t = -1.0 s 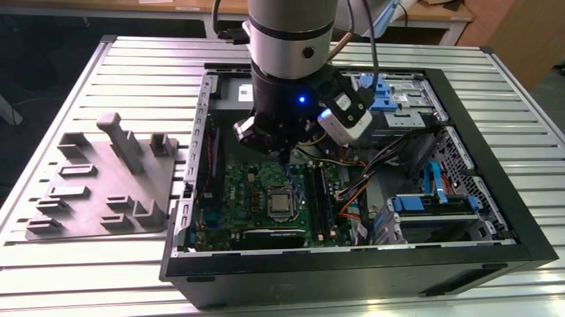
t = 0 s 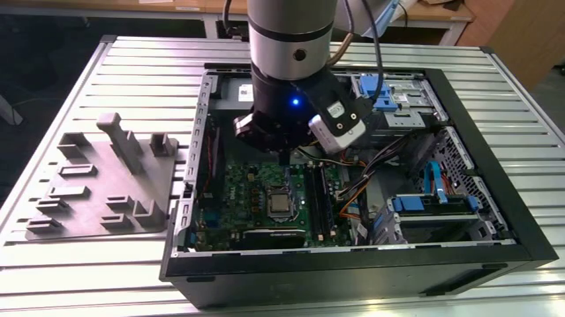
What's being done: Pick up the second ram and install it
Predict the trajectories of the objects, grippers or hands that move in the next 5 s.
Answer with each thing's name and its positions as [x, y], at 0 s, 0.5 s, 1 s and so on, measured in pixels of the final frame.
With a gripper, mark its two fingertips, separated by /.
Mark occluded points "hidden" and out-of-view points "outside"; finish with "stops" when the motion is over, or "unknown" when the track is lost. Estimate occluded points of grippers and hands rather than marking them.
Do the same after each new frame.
RAM stick: [284, 164] [284, 164] [284, 164] [285, 164] [290, 164] [297, 165] [301, 166] [305, 168] [310, 169] [313, 171] [314, 174]
gripper: [285, 164]/[284, 164] [285, 164]/[284, 165] [285, 165]/[284, 165] [286, 165]/[285, 165] [290, 165]/[289, 165] [297, 165]/[296, 165] [303, 165]/[303, 165] [311, 166]/[310, 166] [313, 166]/[312, 166] [313, 169]/[312, 169] [314, 171]/[313, 171]

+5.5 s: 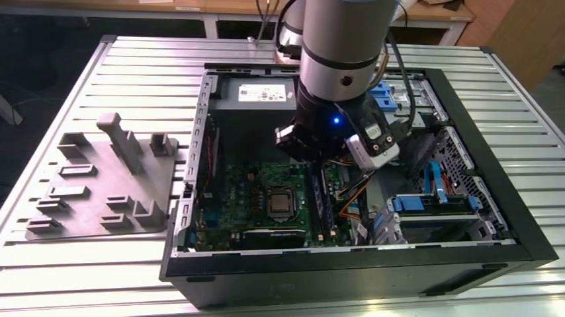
RAM stick: [317, 175] [316, 178] [316, 180] [316, 182] [315, 183] [315, 185] [315, 186] [316, 187] stops
gripper: [316, 173]/[315, 173] [316, 175]/[316, 175] [316, 178]/[315, 178] [316, 180]/[315, 180] [316, 182]/[315, 182] [316, 182]/[315, 182] [316, 183]/[315, 183] stops

